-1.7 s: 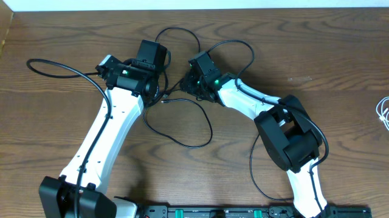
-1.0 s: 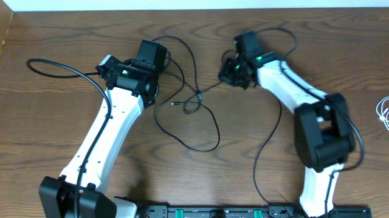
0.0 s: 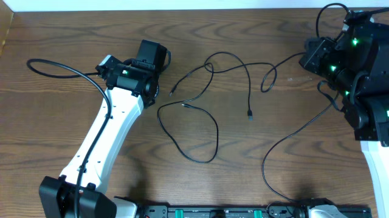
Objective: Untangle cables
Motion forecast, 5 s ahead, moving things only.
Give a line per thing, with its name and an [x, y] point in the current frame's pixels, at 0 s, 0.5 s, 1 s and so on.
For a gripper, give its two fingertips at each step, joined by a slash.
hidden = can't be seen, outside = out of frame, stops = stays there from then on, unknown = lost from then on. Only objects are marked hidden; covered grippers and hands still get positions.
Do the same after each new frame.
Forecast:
short black cable: [203, 107] [204, 108] [205, 108] [205, 108] [205, 108] [205, 108] [205, 108] [206, 109] [205, 109] [181, 107] [153, 104]
long black cable: [270, 107] [270, 110] [269, 111] [269, 111] [269, 111] [269, 111] [269, 111] [270, 111] [269, 110] [263, 109] [254, 111]
left gripper: [150, 101]/[134, 94] [150, 101]/[134, 94] [164, 95]/[135, 92] [183, 100]/[154, 82] [203, 116]/[184, 83] [214, 119]/[194, 90] [215, 121]/[193, 94] [210, 116]/[197, 99] [200, 106]/[195, 100] [162, 82]/[158, 80] [114, 73]/[110, 72]
right gripper: [301, 63]/[301, 59] [298, 71]/[298, 67] stops

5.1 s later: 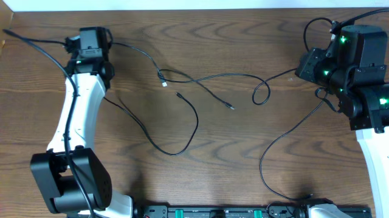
short black cable: [148, 103] [154, 102] [159, 108] [164, 113] [168, 118] [169, 119] stops
long black cable: [253, 111] [253, 112] [259, 112] [265, 112] [271, 113] [276, 120] [281, 127] [278, 134] [275, 136] [276, 131] [279, 124]
left gripper: [105, 73]/[101, 71] [125, 68]/[122, 65] [129, 75]/[127, 72] [134, 83]/[133, 80] [138, 90]/[137, 87] [141, 93]/[140, 90] [144, 97]/[142, 94] stops
right gripper: [296, 73]/[296, 69] [296, 73]/[296, 69] [300, 72]/[300, 67] [303, 70]/[303, 66] [306, 73]/[306, 69] [304, 97]/[306, 95] [302, 121]/[305, 121] [294, 147]/[299, 149] [278, 159]/[300, 168] [269, 156]/[297, 167] [269, 151]/[286, 158]

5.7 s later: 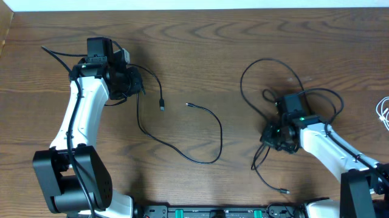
long black cable: [282, 115] [298, 104] [300, 108] [283, 108] [280, 105] [278, 106] [277, 106] [279, 105] [283, 102] [286, 98] [316, 95]
right gripper: [267, 143]/[271, 145] [289, 113]/[292, 117] [299, 101]/[301, 104] [272, 119]/[275, 122] [261, 127]/[264, 129] [264, 123]/[268, 125] [268, 122]/[272, 123] [268, 124]/[273, 126] [268, 128]/[272, 129] [273, 121]/[277, 122] [304, 110]/[308, 112]

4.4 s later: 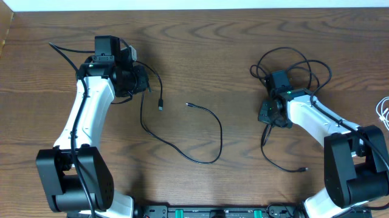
short black cable: [171, 119] [171, 119] [171, 119] [171, 119] [171, 119] [171, 119] [181, 113] [196, 99] [208, 90] [211, 90] [213, 94]
long black cable: [282, 99] [307, 96] [346, 90] [364, 85] [380, 101] [383, 104] [383, 104] [383, 104] hidden [383, 104] [383, 104]
left gripper: [150, 91]/[149, 88] [150, 91]/[149, 88] [150, 91]/[149, 88] [150, 91]/[149, 88] [150, 90]/[149, 87] [150, 90]/[149, 87] [168, 65]/[166, 62] [187, 29]/[185, 25] [210, 6]/[208, 3] [207, 1]/[204, 0] [203, 9]/[201, 7]
right gripper: [267, 123]/[272, 124] [296, 112]/[300, 115] [333, 100]/[336, 103] [357, 90]/[361, 93] [379, 97]/[382, 101] [380, 75]/[388, 73] outside [292, 35]/[292, 31] [242, 43]/[242, 40] [195, 55]/[195, 52] [183, 55]/[185, 53]

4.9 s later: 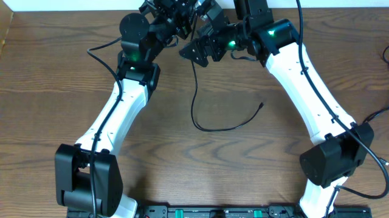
short black cable: [213, 91] [214, 106] [216, 121] [217, 128] [222, 122] [231, 121] [261, 113] [309, 102] [328, 97] stops
left gripper: [202, 2]/[200, 0] [207, 37]/[206, 34] [212, 72]/[211, 68] [215, 91]/[215, 87] [217, 85]/[218, 81] [214, 89]/[215, 83] [213, 91]/[215, 84] [213, 93]/[216, 85] [208, 92]/[204, 84] [200, 91]/[183, 82] [191, 89]/[162, 81]
right gripper: [180, 54]/[180, 51] [196, 56]/[207, 61] [212, 58]/[234, 70] [220, 58]/[250, 77] [224, 61]/[229, 65] [239, 55]/[243, 58] [299, 46]/[302, 50] outside outside outside [262, 83]/[301, 84]

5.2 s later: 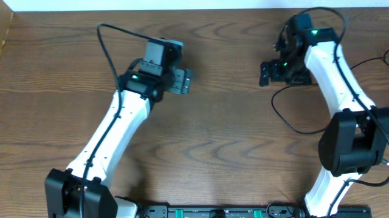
short black cable: [326, 96] [326, 96] [326, 96] [326, 96] [326, 99] [341, 103] [368, 108] [371, 114] [373, 119] stops
long black cable: [383, 104] [383, 104] [383, 104] [383, 104] [383, 104] [383, 104] [383, 104] [381, 117] [378, 130] stops
left gripper: [188, 88]/[153, 80] [183, 88]/[148, 81] [179, 88]/[142, 82] stops
right gripper: [262, 83]/[301, 84] [260, 93]/[300, 94] [258, 103]/[298, 104] [266, 109]/[286, 109] [272, 109]/[277, 110] [302, 106]/[307, 107] [353, 101]/[357, 104] [366, 101]/[372, 105] [378, 101]/[387, 107] [359, 84]/[384, 109] [356, 88]/[383, 113]

